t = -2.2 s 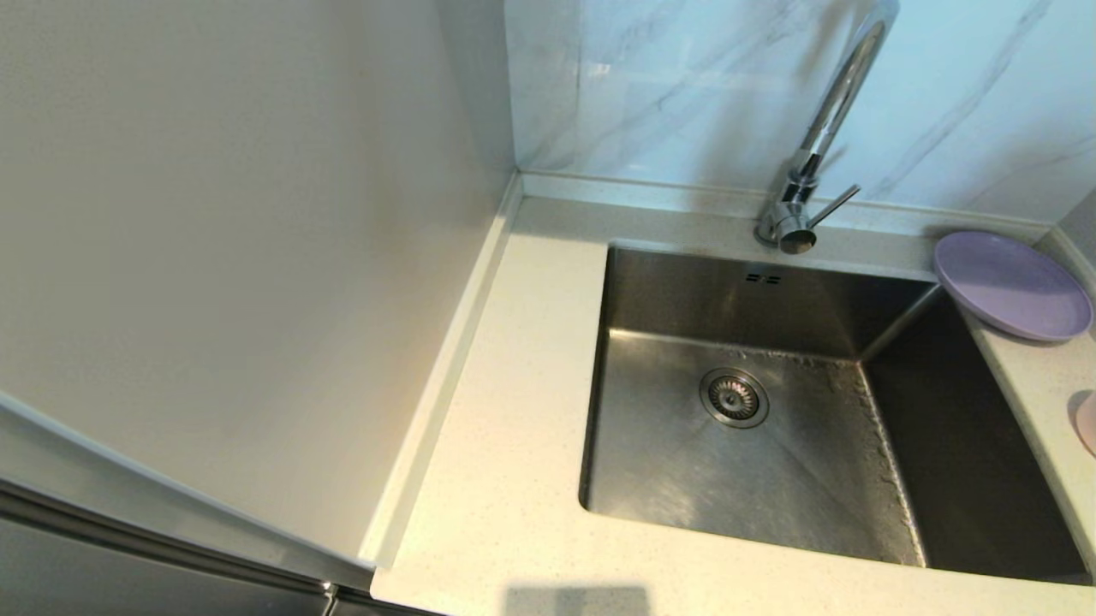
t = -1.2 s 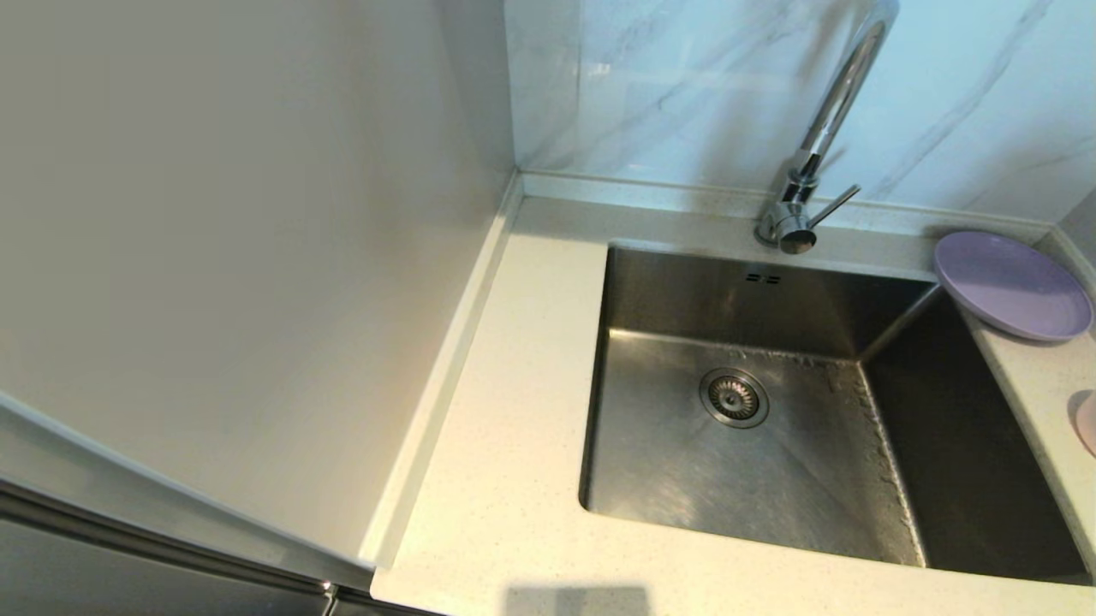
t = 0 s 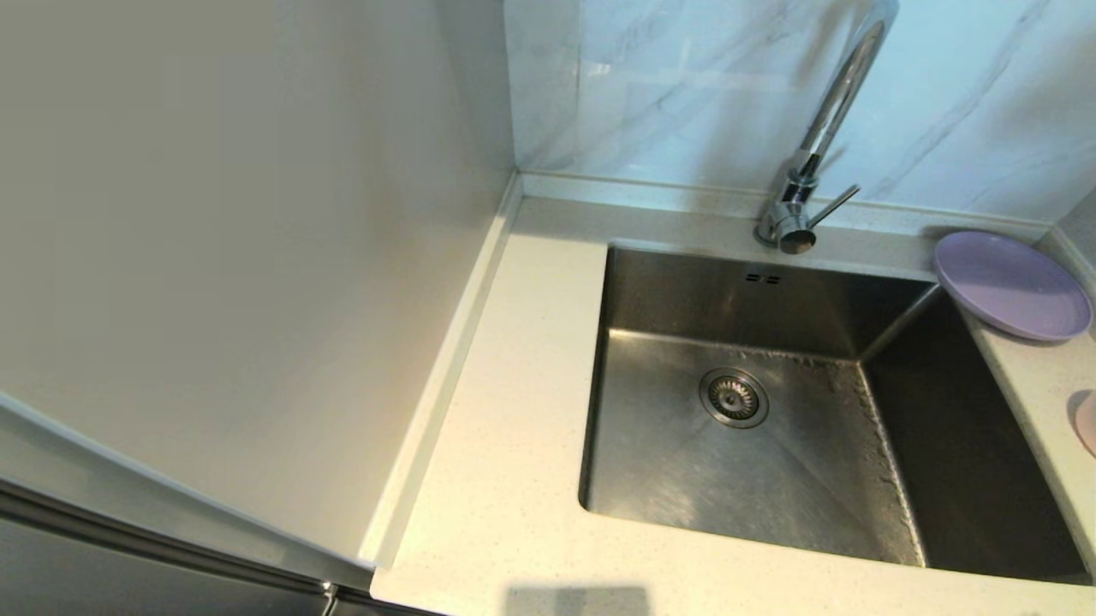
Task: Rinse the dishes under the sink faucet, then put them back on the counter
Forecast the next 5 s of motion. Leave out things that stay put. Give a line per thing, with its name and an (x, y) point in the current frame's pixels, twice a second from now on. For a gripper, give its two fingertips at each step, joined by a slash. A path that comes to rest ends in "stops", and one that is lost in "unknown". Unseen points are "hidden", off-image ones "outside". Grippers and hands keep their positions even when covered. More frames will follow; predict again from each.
robot's right gripper: outside outside outside outside outside outside (1066, 317)/(1069, 318) (1033, 284)/(1035, 286) (967, 202)/(969, 203) (934, 195)/(936, 196) (900, 201)/(901, 202)

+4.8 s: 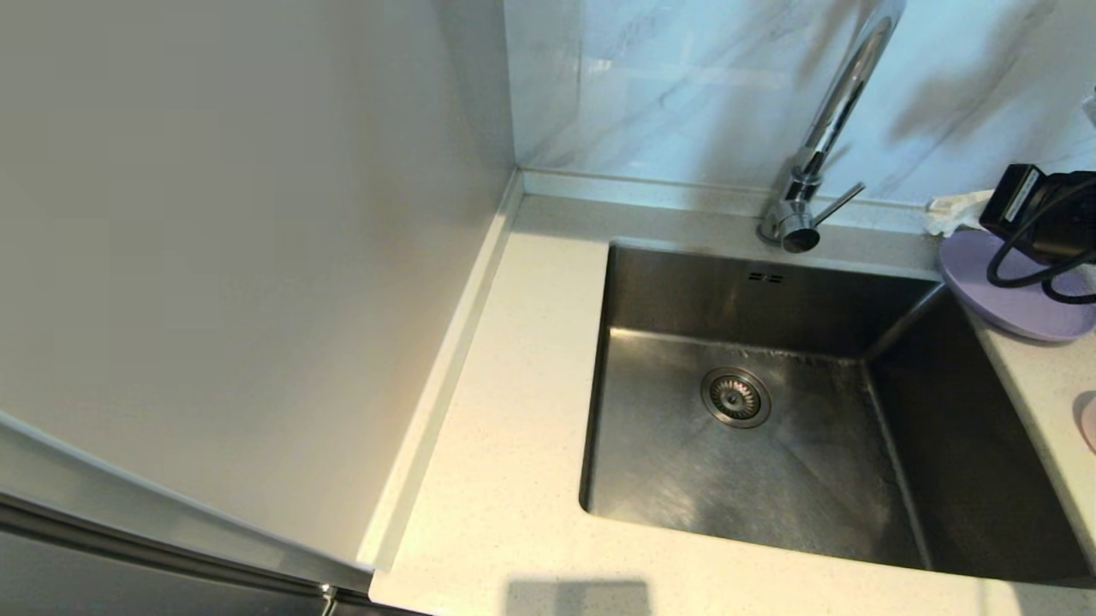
robot's right gripper: (913, 193)/(915, 194) (886, 197)/(887, 198) (886, 147)/(887, 148) (872, 149)/(872, 149) (855, 154)/(856, 154) (844, 162)/(845, 163) (840, 179)/(841, 180) (847, 173)/(848, 174) (903, 176)/(904, 177) (995, 261)/(997, 262) (1078, 306)/(1081, 306)

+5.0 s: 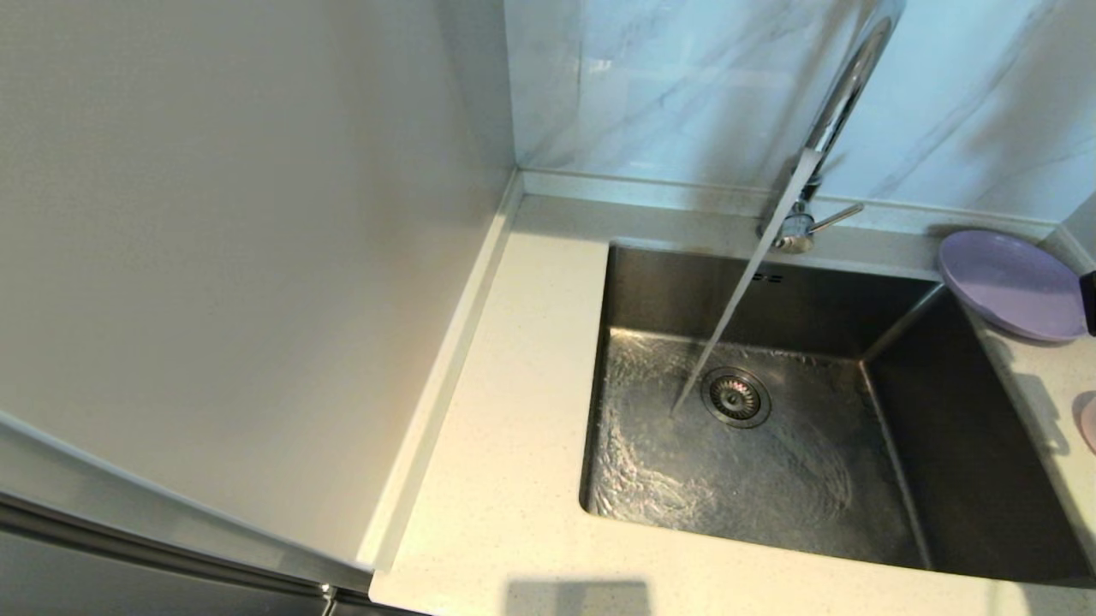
purple plate: (1016, 286) (1016, 286) (1016, 286) (1016, 286) (1016, 286) (1016, 286) (1016, 286) (1016, 286) (1023, 284) (1042, 274) (1050, 275)
robot's right gripper: (1078, 306)/(1081, 306) (1058, 299)/(1061, 299) (1045, 300)/(1048, 300) (1012, 299)/(1062, 295) (984, 299)/(1071, 284) (946, 293)/(1031, 268) (926, 288)/(1008, 263) (923, 278)/(981, 257) (945, 270)/(949, 268) (963, 255)/(969, 253) (977, 262)/(982, 260)

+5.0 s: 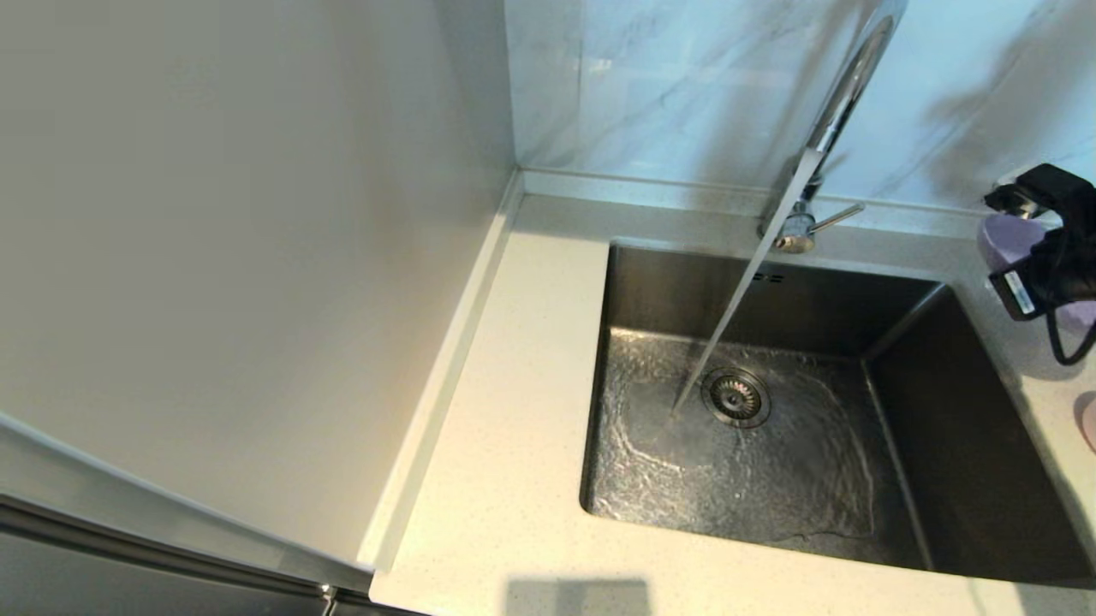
purple plate: (1050, 275) (1047, 364) (982, 371) (902, 330) (851, 302) (827, 307) (835, 328) (875, 343) (894, 319) (914, 318) (934, 324)
robot's right gripper: (977, 262)/(982, 260) (992, 346)/(996, 343) (926, 355)/(928, 351) (820, 288)/(824, 285) (780, 275)/(784, 272) (748, 268)/(752, 265) (752, 292)/(757, 290) (798, 280)/(804, 280) (853, 197)/(858, 200) (841, 212)/(843, 218) (876, 215)/(880, 219)

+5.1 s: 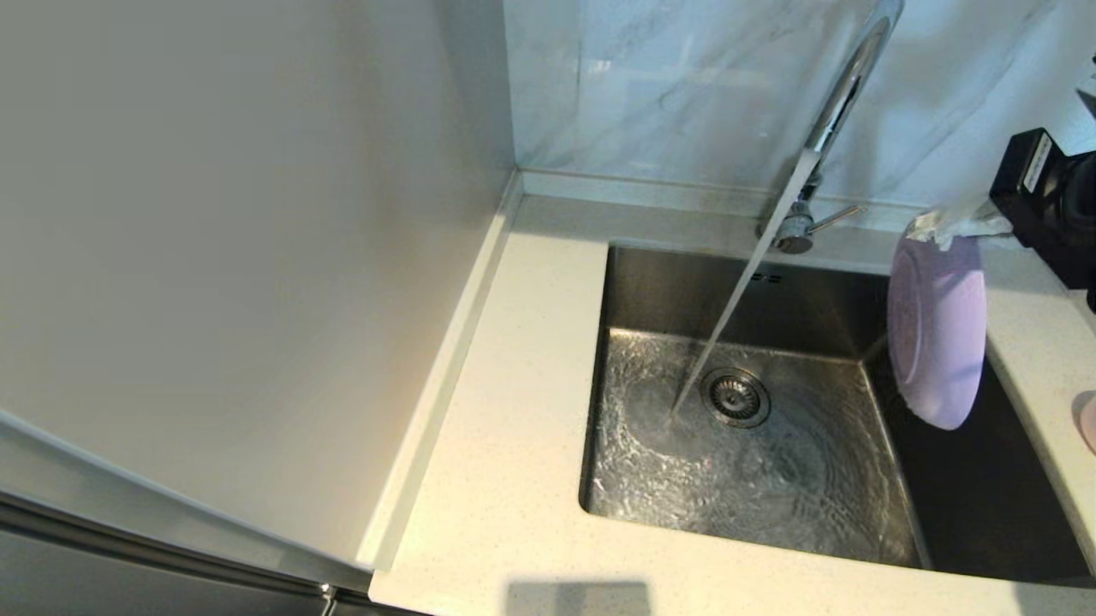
purple plate: (937, 325) (996, 296) (1042, 252) (1049, 272) (1041, 288) (1030, 295) stops
robot's right gripper: (885, 214)/(889, 217) (931, 233)/(936, 234) (957, 227)/(963, 225) (966, 252)/(971, 250) (968, 265)/(973, 264) (957, 278)/(1011, 259) (956, 267)/(1035, 236) (981, 233)/(1085, 189) (1092, 323)/outside outside outside

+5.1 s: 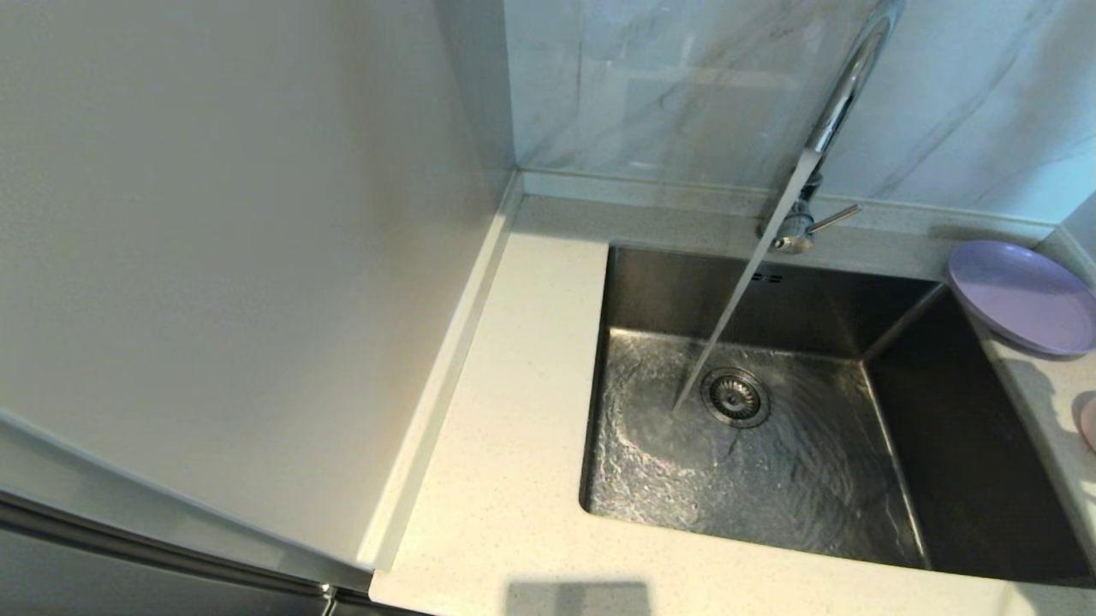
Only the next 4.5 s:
pink bowl: (1093, 424) (1093, 424) (1093, 424) (1093, 424) (1093, 426) (1094, 429) (1093, 433) hidden (903, 372) (775, 302)
robot's right gripper: outside outside (1077, 374)/outside (1057, 375)/outside (1067, 386)/outside outside (1088, 384)/(1091, 384) (998, 380)/(1000, 379) (842, 386)/(843, 384) (710, 289)/(712, 288)

